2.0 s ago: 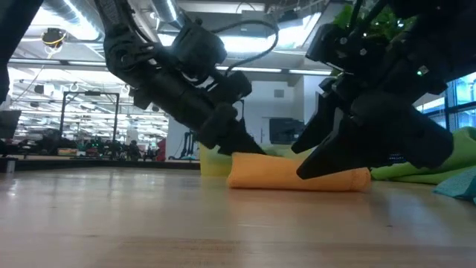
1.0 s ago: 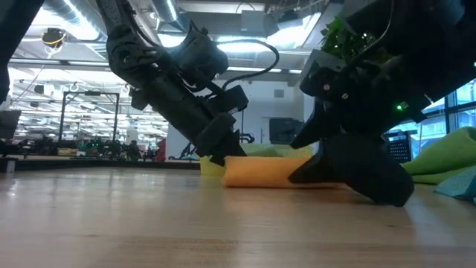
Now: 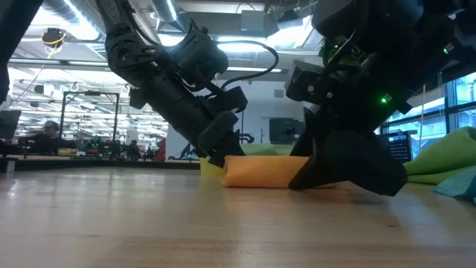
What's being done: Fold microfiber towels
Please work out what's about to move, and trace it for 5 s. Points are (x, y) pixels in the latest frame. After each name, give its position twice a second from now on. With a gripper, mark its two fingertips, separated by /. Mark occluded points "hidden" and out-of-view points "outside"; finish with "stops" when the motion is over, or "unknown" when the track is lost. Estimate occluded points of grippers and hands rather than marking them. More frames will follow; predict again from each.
orange microfiber towel: (286, 172) (286, 171) (286, 171) (290, 170) (288, 168) (282, 165) (277, 164) (273, 151) (275, 101) (274, 93) (272, 97)
robot's left gripper: (250, 181)/(252, 182) (253, 152)/(256, 153) (252, 109)/(251, 111) (244, 109)/(236, 129) (240, 133)/(231, 165) (245, 140)/(238, 174) (242, 161)/(242, 163) (247, 141)/(247, 141) (257, 67)/(257, 67) (250, 76)/(250, 76) (253, 134)/(253, 134)
robot's right gripper: (306, 200)/(301, 174) (304, 193)/(304, 191) (304, 190)/(303, 189) (302, 170)/(302, 169) (290, 167)/(290, 167) (285, 164)/(285, 164) (285, 165)/(285, 164) (306, 150)/(303, 144) (323, 43)/(325, 43) (323, 38)/(326, 37) (331, 61)/(334, 58)

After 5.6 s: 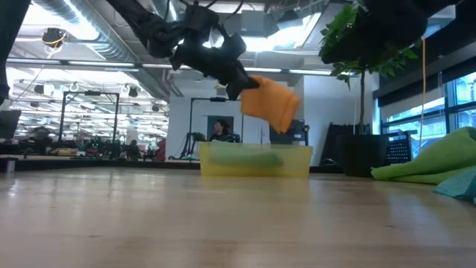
orange microfiber towel: (270, 102) (272, 110) (275, 120) (280, 135) (279, 141) (263, 140) (254, 143) (255, 143) (255, 143) (260, 149) (258, 147)
robot's left gripper: (258, 85)/(258, 85) (258, 108)/(258, 108) (267, 97)/(267, 97) (280, 115)/(280, 115) (268, 128)/(268, 128) (254, 124)/(254, 124) (238, 139)/(232, 143) (233, 93)/(230, 98) (244, 114)/(245, 116) (237, 142)/(239, 145) (237, 40)/(239, 36)
robot's right gripper: (324, 56)/(329, 53) (320, 59)/(326, 55) (320, 58)/(325, 55) (320, 59)/(326, 54) (320, 54)/(326, 51) (321, 55)/(327, 52) (320, 54)/(326, 52) (322, 55)/(327, 53) (322, 54)/(327, 52) (322, 54)/(327, 52) (342, 8)/(342, 12)

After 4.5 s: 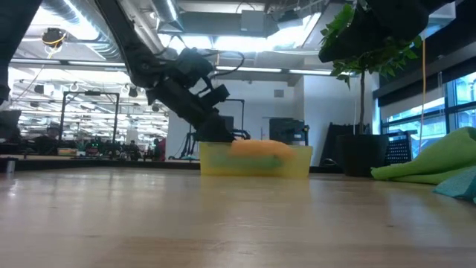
green microfiber towel: (439, 160) (439, 160) (439, 160) (439, 160) (439, 160) (430, 158) (403, 129) (372, 95) (347, 67) stops
robot's left gripper: (237, 142)/(239, 145) (237, 40)/(239, 36) outside outside outside outside (219, 6)/outside (227, 25)/(224, 19) (255, 43)/(257, 41) (265, 38)/(267, 36) (267, 33)/(268, 32)
robot's right gripper: (322, 54)/(327, 52) (342, 8)/(342, 12) (433, 72)/(423, 78) (435, 132)/(434, 130) (432, 155)/(427, 145) (434, 155)/(433, 154) (359, 66)/(359, 66) (348, 13)/(347, 14) (348, 3)/(348, 4) (350, 1)/(349, 1) outside

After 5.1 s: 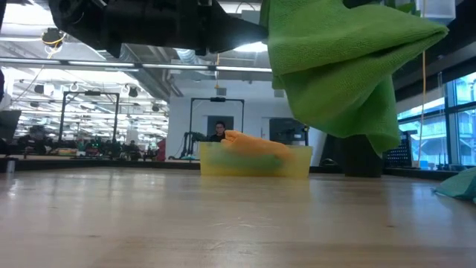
green microfiber towel: (344, 64) (333, 64) (277, 91) (251, 108) (268, 108) (282, 94) (282, 84) (279, 77) (276, 69) (277, 85) (280, 108)
robot's left gripper: (266, 34)/(268, 33) (269, 32)/(269, 32) (251, 17)/(251, 17) outside outside outside outside outside outside outside outside
robot's right gripper: outside (335, 4)/(332, 7) (329, 25)/(323, 31) outside outside outside outside outside (382, 0)/(363, 20) (354, 58)/(353, 58) (318, 63)/(318, 63)

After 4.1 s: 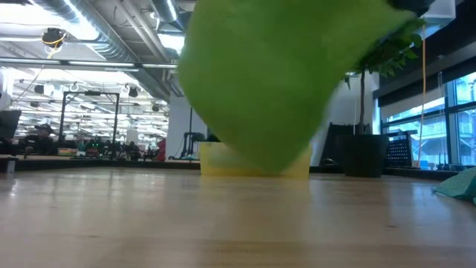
green microfiber towel: (275, 67) (278, 90) (281, 113) (283, 131) (285, 132) (285, 131) (285, 131) (285, 131) (286, 131) (286, 131) (275, 120)
robot's left gripper: outside outside outside (192, 43)/(188, 36) (243, 79)/(240, 70) (268, 137)/(265, 129) (263, 152)/(260, 147) (260, 128)/(260, 128) (261, 102)/(259, 100) (275, 134)/(270, 129) (283, 124)/(282, 124)
robot's right gripper: outside (342, 60)/(341, 61) (310, 59)/(310, 59) (308, 29)/(308, 29) stops

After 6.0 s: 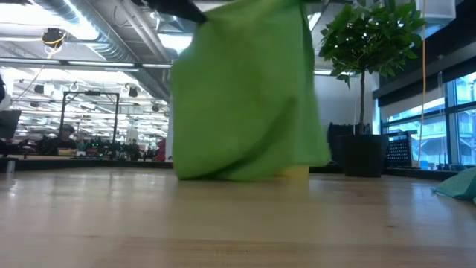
green microfiber towel: (247, 93) (239, 89) (232, 88) (238, 134) (244, 180) (247, 191) (248, 193) stops
robot's left gripper: (204, 22)/(204, 22) (191, 1)/(191, 1) outside (4, 5)/(4, 5) outside (20, 122)/(17, 121) outside outside outside outside outside
robot's right gripper: outside outside outside outside outside outside (472, 174)/(470, 175) (438, 170)/(436, 171) (437, 170)/(435, 171) (436, 169)/(434, 170) (428, 167)/(426, 168)

